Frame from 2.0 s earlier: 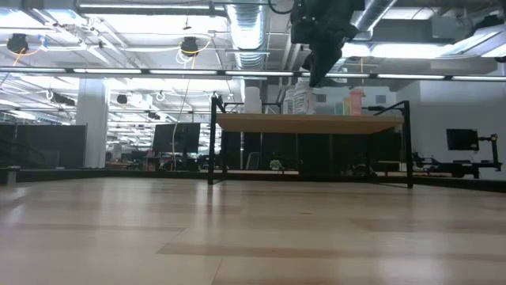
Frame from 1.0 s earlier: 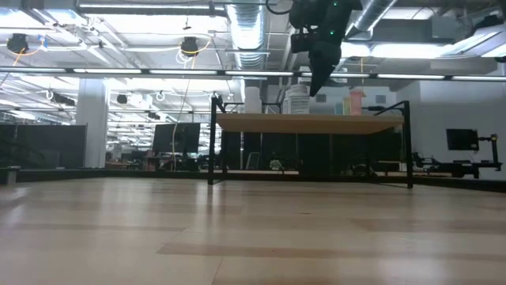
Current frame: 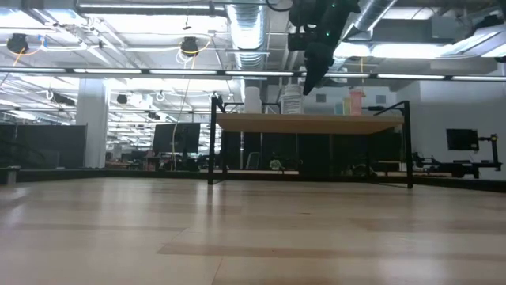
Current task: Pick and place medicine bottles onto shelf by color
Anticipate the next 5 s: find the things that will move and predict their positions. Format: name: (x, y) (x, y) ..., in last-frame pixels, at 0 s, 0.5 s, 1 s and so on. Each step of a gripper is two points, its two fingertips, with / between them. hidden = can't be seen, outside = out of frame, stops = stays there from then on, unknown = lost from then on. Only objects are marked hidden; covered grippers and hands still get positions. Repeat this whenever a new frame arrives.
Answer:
robot's left gripper: outside outside outside outside outside outside (72, 22)/outside (3, 52)/outside outside outside (92, 85)/(59, 77)
robot's right gripper: (305, 94)/(305, 94) (313, 96)/(313, 96) (296, 87)/(296, 87) (301, 91)/(301, 91) (309, 91)/(309, 91) (371, 23)/(371, 24) outside outside outside stops

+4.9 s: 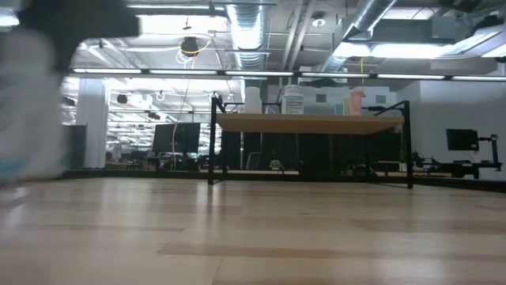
white medicine bottle with blue stripe: (21, 109) (255, 27) (270, 63) (286, 85) (307, 103) (297, 149) (296, 162) stops
robot's left gripper: (36, 116)/outside (259, 24)/(264, 13) (269, 61)/(272, 57) (280, 83)/(282, 80) (302, 92)/(304, 85) (295, 155)/(296, 151) (293, 154)/(296, 150) (249, 75)/(248, 61) (198, 32)/(193, 22) (154, 52)/(151, 45) (147, 62)/(143, 59)
robot's right gripper: outside outside outside (472, 0)/(471, 1) (457, 14)/(457, 14) (458, 15)/(457, 16) (458, 15)/(457, 15) (460, 18)/(459, 18) (404, 33)/(392, 40) (386, 123)/(364, 130) (332, 135)/(323, 141)

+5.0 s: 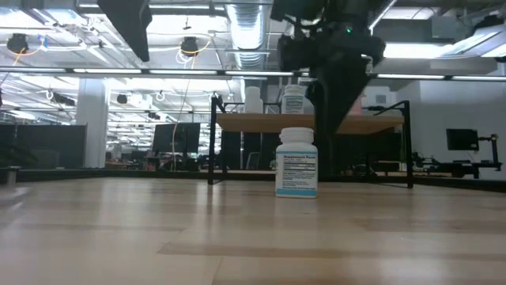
white medicine bottle with blue stripe: (296, 163) (291, 163) (289, 163) (288, 163) (284, 163) (284, 157) (288, 115) (297, 76) (299, 92) (296, 93) (293, 95)
robot's right gripper: (332, 135)/(323, 141) (300, 125)/(296, 137) (296, 124)/(287, 134) (298, 156)/(287, 160) (295, 146)/(285, 151) (284, 144)/(279, 149) (290, 87)/(287, 95) (305, 69)/(303, 72) (304, 82)/(303, 83) stops

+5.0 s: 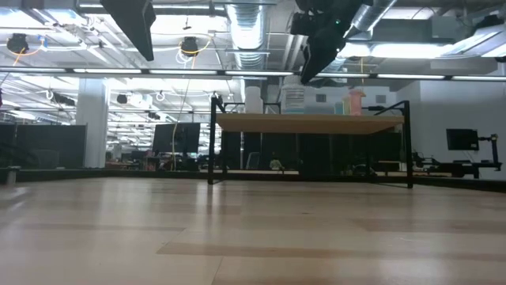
robot's left gripper: (152, 61)/(147, 57) (152, 61)/(147, 57) (152, 61)/(148, 57) (154, 60)/(150, 56) (153, 60)/(149, 56) (153, 60)/(149, 56) (154, 60)/(150, 56) (143, 21)/(137, 11) (151, 36)/(150, 22) (151, 51)/(144, 37) (142, 67)/(136, 54)
robot's right gripper: (303, 84)/(300, 85) (307, 82)/(305, 81) (302, 71)/(298, 77) (277, 95)/(278, 96) (288, 97)/(289, 97) (293, 100)/(293, 99) (290, 82)/(291, 82) (350, 20)/(348, 25) outside outside/(429, 7) (422, 18)/(413, 28)

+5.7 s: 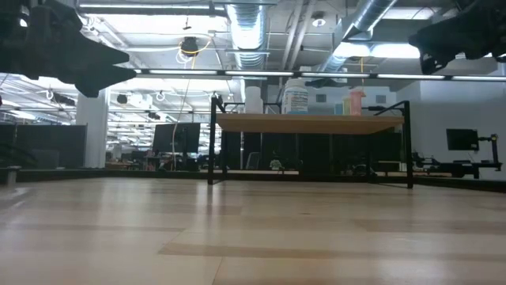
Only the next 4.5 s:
robot's right gripper: (418, 33)/(408, 41) (410, 62)/(402, 68) (404, 78)/(398, 83) (402, 80)/(396, 84) stops

